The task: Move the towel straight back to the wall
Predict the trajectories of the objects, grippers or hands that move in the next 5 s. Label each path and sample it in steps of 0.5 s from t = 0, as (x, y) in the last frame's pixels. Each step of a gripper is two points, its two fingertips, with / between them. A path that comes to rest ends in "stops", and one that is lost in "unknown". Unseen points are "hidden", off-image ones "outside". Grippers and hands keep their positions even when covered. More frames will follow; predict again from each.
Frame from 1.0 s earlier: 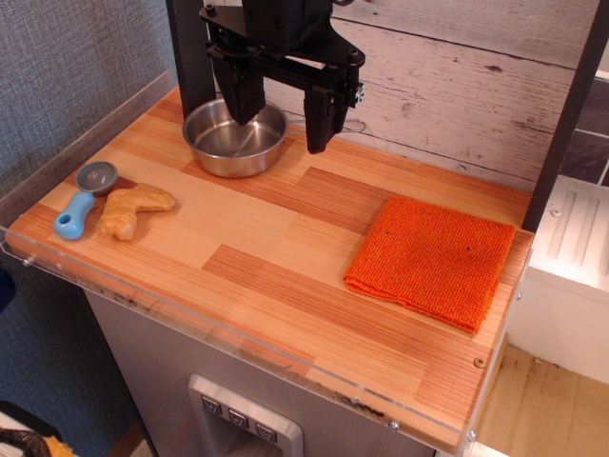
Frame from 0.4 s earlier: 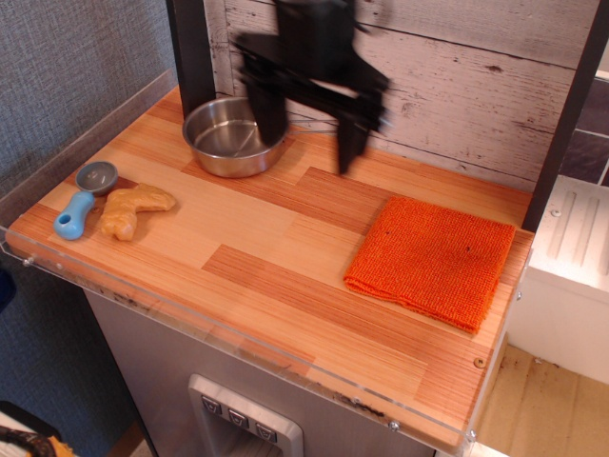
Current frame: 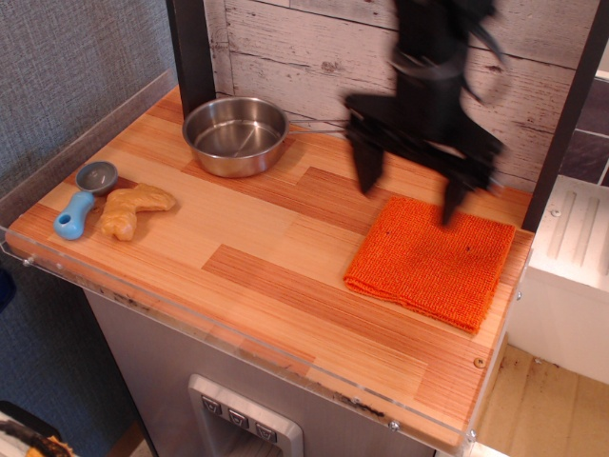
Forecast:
orange towel: (432, 262) (432, 262) (432, 262) (442, 248) (453, 235) (421, 206) (434, 190) (439, 195) (435, 204) stops
black robot gripper: (365, 193)/(444, 225) (380, 242)/(454, 276) (371, 259)/(444, 288) (387, 250)/(455, 280) (403, 241)/(466, 272) (376, 213)/(436, 239) (391, 195)/(446, 221) (395, 172)/(454, 200) (388, 137)/(455, 166) (341, 123)/(410, 151) (272, 143)/(341, 171)

